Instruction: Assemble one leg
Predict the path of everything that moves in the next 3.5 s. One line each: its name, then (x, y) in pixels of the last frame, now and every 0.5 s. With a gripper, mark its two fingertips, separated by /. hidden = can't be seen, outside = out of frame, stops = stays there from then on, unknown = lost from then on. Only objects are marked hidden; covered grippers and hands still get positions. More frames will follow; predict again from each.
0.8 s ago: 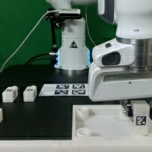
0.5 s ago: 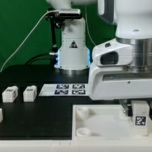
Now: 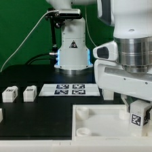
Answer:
white table leg with tags: (140, 118) (139, 117) (138, 118) (138, 119) (138, 119) (138, 119) (139, 119) (129, 118)
white square tabletop: (108, 123) (108, 120) (107, 122) (107, 123) (107, 123) (107, 123) (107, 123) (101, 120)
gripper: (135, 113)/(148, 117) (140, 112)/(147, 119) (138, 109)/(151, 123) (131, 110)/outside (124, 114)/outside (126, 116)/(151, 113) (131, 115)/(146, 114) (125, 114)/(139, 117)

